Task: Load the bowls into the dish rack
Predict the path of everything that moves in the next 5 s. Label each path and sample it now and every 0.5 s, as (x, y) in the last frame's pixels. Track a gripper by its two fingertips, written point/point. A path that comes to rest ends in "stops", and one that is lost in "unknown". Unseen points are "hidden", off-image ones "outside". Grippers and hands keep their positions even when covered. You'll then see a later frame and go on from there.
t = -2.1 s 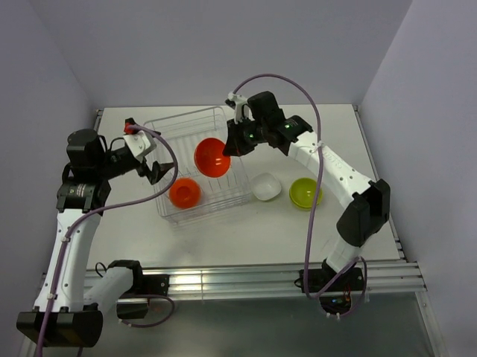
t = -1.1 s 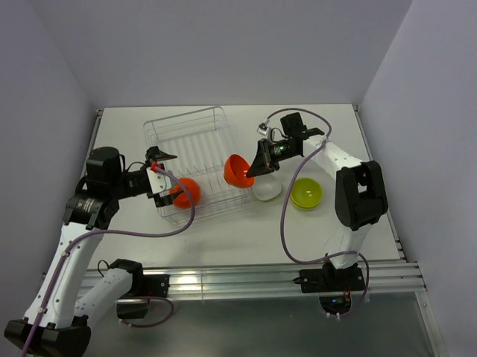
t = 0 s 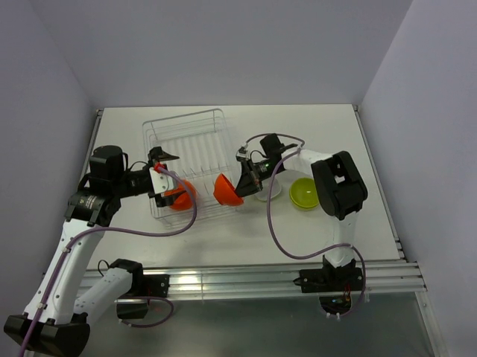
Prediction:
orange bowl: (228, 190) (229, 196) (235, 202) (236, 214) (236, 217) (235, 217) (235, 218) (235, 219) (235, 218) (234, 219) (232, 205)
robot's left gripper: (179, 159)/(186, 190) (183, 156)/(189, 188) (203, 181)/(196, 206) (233, 212)/(217, 228) (238, 214)/(222, 227) (235, 216)/(223, 227) (236, 217)/(223, 228) (236, 217)/(223, 229) (234, 216)/(222, 228) (231, 216)/(219, 230) (234, 193)/(228, 216)
robot's right gripper: (233, 198)/(233, 198) (235, 193)/(235, 193) (238, 204)/(238, 204) (242, 213)/(242, 213) (240, 217)/(240, 217) (239, 216)/(239, 216) (238, 217)/(239, 217) (235, 216)/(241, 217) (236, 213)/(243, 213) (243, 192)/(248, 195) (257, 172)/(262, 176)

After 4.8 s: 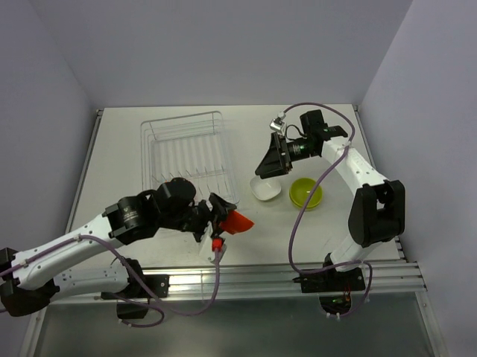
orange bowl: (236, 221) (225, 172) (207, 175) (204, 185) (206, 189) stops
robot's left gripper: (235, 208)/(225, 228) (218, 160)/(221, 181) (201, 166)/(205, 180) (200, 173)/(203, 187) (205, 179)/(208, 192) (207, 183)/(210, 196) (207, 183)/(210, 196) (207, 182)/(211, 197) (206, 178)/(211, 197) (202, 158)/(210, 181) (189, 145)/(205, 168)
robot's right gripper: (255, 173)/(260, 177) (258, 171)/(263, 175) (260, 174)/(264, 177) (260, 176)/(264, 179) (260, 177)/(264, 181) (261, 177)/(264, 181) (261, 178)/(264, 182) (261, 179)/(265, 182) (261, 180)/(268, 181) (268, 180)/(280, 177) (307, 174)/(320, 169)

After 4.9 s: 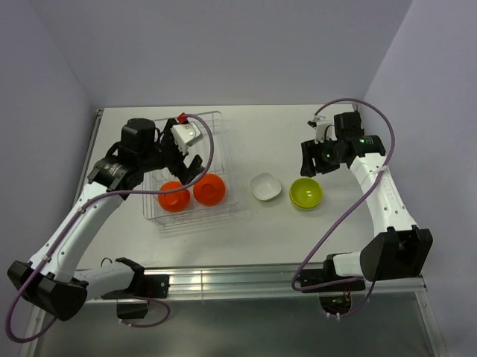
round lime green bowl: (306, 193) (306, 193) (306, 193) (304, 192) (295, 168) (276, 135) (257, 142) (243, 147) (242, 148) (243, 149) (236, 149)
robot's left gripper: (189, 144)/(205, 168) (178, 151)/(198, 168) (176, 153)/(197, 170) (176, 155)/(197, 172) (179, 155)/(199, 167) (201, 141)/(214, 144) (222, 146)/(232, 145) (225, 148)/(235, 146) (227, 151)/(237, 148) (229, 154)/(237, 151) (227, 156)/(235, 153)
robot's right gripper: (302, 174)/(315, 169) (318, 186)/(327, 183) (318, 191)/(324, 189) (319, 190)/(320, 190) (311, 167)/(312, 167) (287, 130)/(287, 130) (261, 137)/(262, 137) (254, 141)/(255, 141) (252, 142)/(252, 142) (253, 143)/(253, 143) (247, 146)/(255, 142)

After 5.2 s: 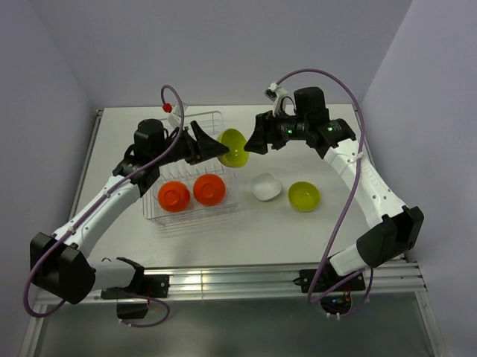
round lime green bowl: (233, 148) (195, 131) hidden (162, 137) (162, 138) (162, 141) (164, 148) (167, 156) (166, 161) (166, 164) (166, 166)
robot's left gripper: (219, 153)/(228, 149) (179, 133)/(197, 132) (159, 135)/(178, 139) (156, 138)/(173, 144) (157, 138)/(173, 144) (156, 139)/(171, 146) (156, 143)/(171, 149) (156, 151)/(172, 157) (156, 158)/(173, 164) (156, 160)/(173, 166) (159, 160)/(181, 168)
robot's right gripper: (244, 148)/(258, 141) (251, 143)/(268, 136) (252, 142)/(269, 135) (252, 142)/(270, 135) (253, 142)/(270, 136) (253, 143)/(271, 137) stops

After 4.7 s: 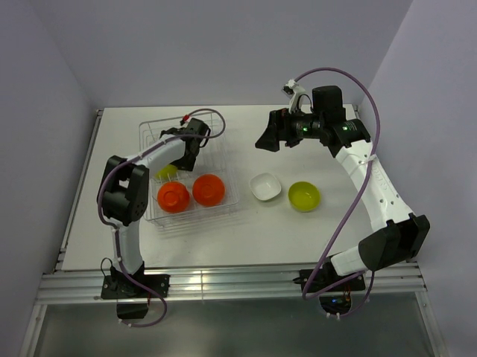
square green bowl with white interior: (265, 187) (265, 187) (265, 187) (265, 187) (265, 187) (262, 188) (270, 163) (262, 137) (253, 135) (250, 138) (250, 140)
robot's left gripper: (156, 160)/(178, 168) (161, 162)/(184, 170) (170, 122)/(196, 129) (187, 136)/(207, 146) (185, 140)/(204, 150) (184, 140)/(204, 150) (189, 140)/(208, 146) (223, 136)/(240, 137) (233, 137)/(248, 137) (234, 141)/(247, 140) (237, 142)/(246, 141)
robot's right gripper: (257, 144)/(273, 137) (258, 145)/(275, 139) (274, 156)/(289, 149) (276, 179)/(287, 175) (271, 185)/(280, 181) (273, 187)/(275, 186) (280, 164)/(280, 164) (268, 134)/(268, 134) (258, 139)/(258, 139) (256, 141)/(256, 141) (256, 142)/(256, 142)

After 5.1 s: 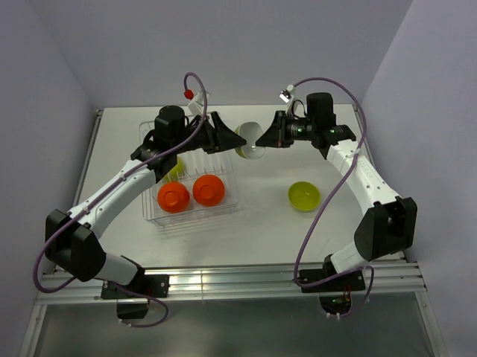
square green bowl with white interior: (250, 141) (237, 135) (190, 117) hidden (177, 130) (178, 135) (179, 137) (179, 139) stops
robot's left gripper: (237, 143)/(246, 141) (224, 137)/(233, 135) (183, 119)/(197, 117) (173, 127)/(187, 132) (174, 132)/(186, 138) (175, 135)/(186, 142) (174, 137)/(185, 144) (174, 138)/(185, 146) (175, 139)/(189, 149) (178, 138)/(194, 148) (189, 105)/(212, 119)
robot's right gripper: (256, 143)/(256, 143) (249, 145)/(261, 144) (253, 143)/(268, 141) (254, 144)/(269, 142) (254, 146)/(270, 144) (255, 146)/(270, 144) (255, 146)/(271, 144) (255, 146)/(271, 144) (255, 147)/(271, 145) (256, 148)/(272, 146) (281, 169)/(298, 162)

